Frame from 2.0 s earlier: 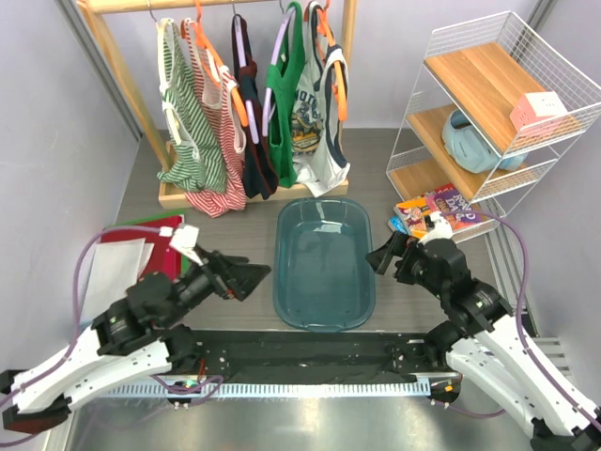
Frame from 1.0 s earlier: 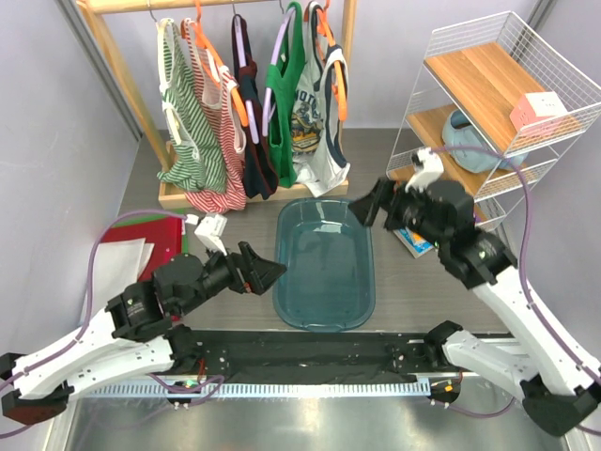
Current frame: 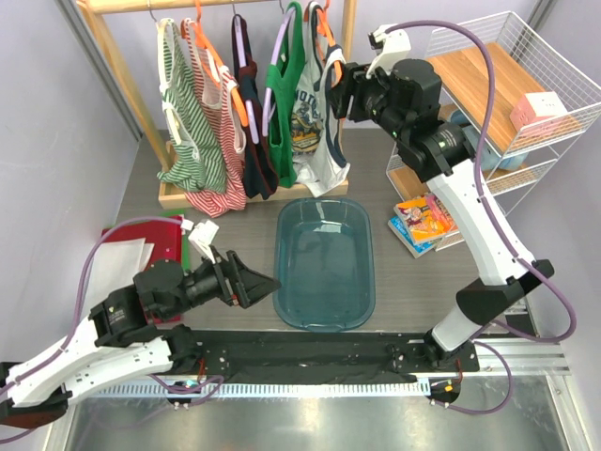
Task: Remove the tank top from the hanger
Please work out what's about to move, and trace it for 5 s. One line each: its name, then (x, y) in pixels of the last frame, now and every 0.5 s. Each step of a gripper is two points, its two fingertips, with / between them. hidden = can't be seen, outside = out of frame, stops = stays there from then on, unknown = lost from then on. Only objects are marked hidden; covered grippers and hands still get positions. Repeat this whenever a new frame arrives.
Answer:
white printed tank top: (319, 117) (319, 117) (318, 117) (317, 115) (322, 113) (336, 112) (348, 114) (338, 122) (305, 137) (248, 136) (221, 223)
orange plastic hanger: (331, 56) (331, 56) (330, 55) (317, 53) (319, 50) (343, 53) (367, 62) (360, 51) (323, 26) (273, 11) (203, 172)
robot's left gripper: (263, 275)/(282, 281) (262, 275)/(280, 281) (262, 272)/(278, 279) (260, 270)/(276, 278) (258, 267)/(272, 275) (270, 266)/(284, 274) (283, 265)/(296, 275) (269, 258)/(280, 269) (250, 255)/(260, 265) (234, 259)/(241, 269) (228, 259)/(231, 270)
robot's right gripper: (329, 92)/(351, 89) (333, 83)/(348, 80) (324, 81)/(333, 79) (322, 75)/(325, 75) (328, 70)/(331, 71) (362, 86)/(365, 87) (404, 104)/(407, 104) (451, 112)/(452, 110) (411, 76)/(409, 74) (369, 43)/(367, 43) (241, 186)/(243, 185)

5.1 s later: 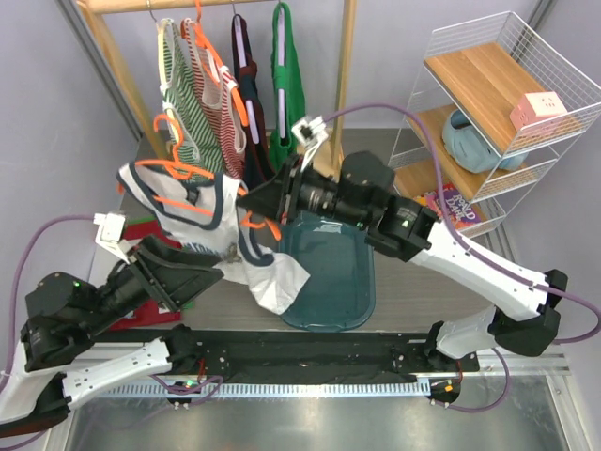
white printed tank top: (219, 234) (238, 261) (237, 250) (234, 252) (232, 252) stops
orange plastic hanger: (195, 193) (226, 228) (222, 213) (214, 215) (206, 219) (197, 215) (191, 216) (191, 216) (190, 217) (186, 218) (183, 219)
robot's left gripper: (222, 256)/(225, 268) (192, 236)/(196, 229) (221, 225)/(228, 216) (218, 220)/(220, 212) (220, 211)/(221, 208) (218, 210)/(218, 210) (212, 217)/(212, 217) (212, 218)/(212, 218) (212, 221)/(212, 221) (209, 222)/(209, 222) (205, 222)/(205, 222)
robot's right gripper: (239, 200)/(241, 198) (260, 243)/(262, 240) (261, 235)/(263, 232) (251, 240)/(253, 237) (245, 247)/(247, 244) (233, 273)/(247, 250) (231, 259)/(254, 226) (218, 259)/(230, 240) (215, 263)/(233, 236) (218, 259)/(232, 238) (224, 250)/(224, 250)

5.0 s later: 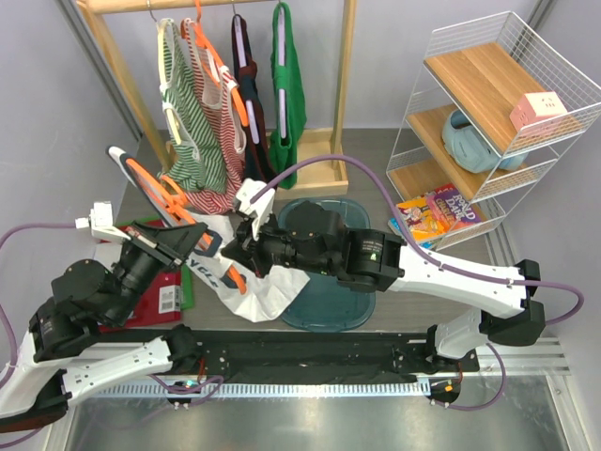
white printed tank top: (228, 252) (220, 255) (222, 262) (232, 264) (238, 268) (243, 272) (248, 272) (249, 272) (250, 264) (255, 250) (263, 231)
orange plastic hanger: (183, 219) (162, 203) (162, 208) (185, 237) (204, 254) (221, 258) (231, 265) (235, 269) (233, 276) (235, 278) (219, 262)
robot's left gripper: (206, 222)/(206, 222) (187, 204)/(187, 204) (179, 202)/(179, 202) (193, 229)/(193, 229) (217, 260)/(217, 260) (232, 272)/(232, 272) (243, 284)/(243, 284) (246, 290)/(246, 290) (244, 296)/(244, 296) (243, 304)/(243, 304) (211, 279)/(211, 279)
robot's right gripper: (224, 250)/(224, 250) (239, 263)/(239, 263) (249, 277)/(249, 277) (253, 276)/(253, 276) (248, 284)/(250, 282) (253, 272)/(272, 242) (234, 262)/(247, 224) (234, 250)/(239, 237) (243, 214)/(243, 214) (260, 172)/(260, 172) (269, 173)/(269, 173)

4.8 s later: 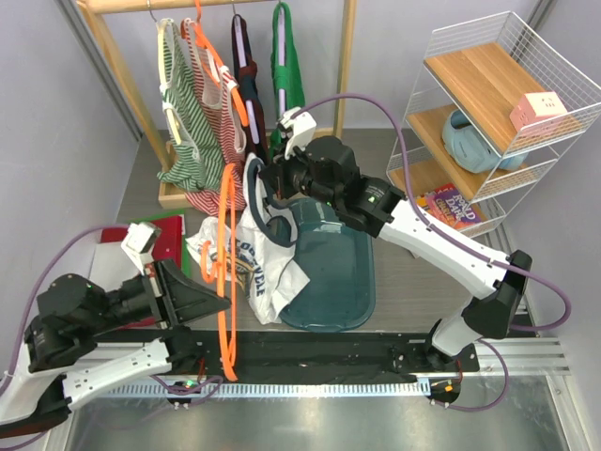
white printed tank top: (256, 249) (272, 206) (330, 190) (378, 195) (342, 213) (324, 238) (326, 257) stops
orange plastic hanger: (224, 271) (212, 251) (208, 243) (209, 244) (212, 246) (214, 248) (224, 253) (231, 256) (234, 258) (245, 260) (258, 262)
robot's left gripper: (232, 299)/(232, 299) (217, 262)/(217, 262) (229, 263)/(229, 263) (232, 263)/(232, 263) (236, 265)/(236, 265) (235, 265)/(235, 265) (243, 265)/(243, 265) (248, 264)/(248, 264) (251, 263)/(251, 263) (261, 265)/(261, 265) (264, 265)/(265, 264)
robot's right gripper: (262, 173)/(262, 173) (284, 141)/(284, 141) (380, 48)/(380, 48) (382, 39)/(382, 39) (326, 74)/(326, 74) (340, 168)/(340, 168) (326, 232)/(326, 232) (321, 263)/(345, 259) (297, 286)/(325, 269) (265, 315)/(271, 302) (264, 316)/(264, 315)

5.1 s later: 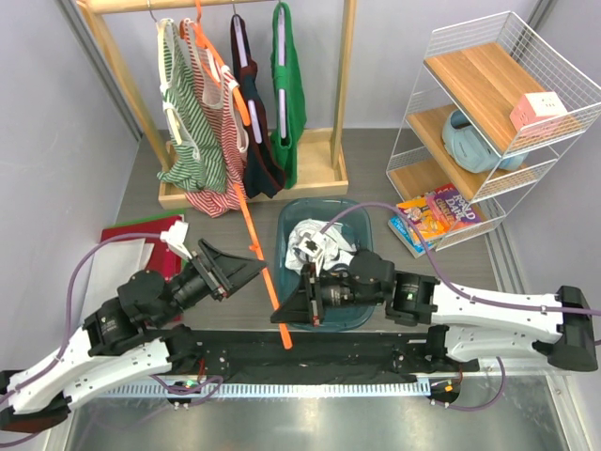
orange plastic hanger: (262, 263) (313, 229) (319, 172) (301, 118) (300, 67) (301, 58) (310, 56) (317, 57) (322, 56) (328, 56) (317, 56)
robot's left gripper: (259, 269)/(266, 261) (233, 280)/(240, 272) (242, 281)/(253, 274) (243, 278)/(253, 272) (244, 279)/(253, 274) (247, 279)/(256, 274) (248, 280)/(258, 275) (254, 283)/(265, 277) (260, 284)/(272, 278) (265, 291)/(276, 287) (269, 295)/(278, 296)
robot's right gripper: (272, 317)/(273, 317) (319, 294)/(319, 293) (304, 205)/(305, 205) (293, 149)/(293, 149) (286, 92)/(286, 92) (288, 75)/(288, 75) (293, 71)/(294, 72) (306, 99)/(324, 112) (321, 158)/(343, 163) (332, 261)/(355, 257) (352, 271)/(371, 271)

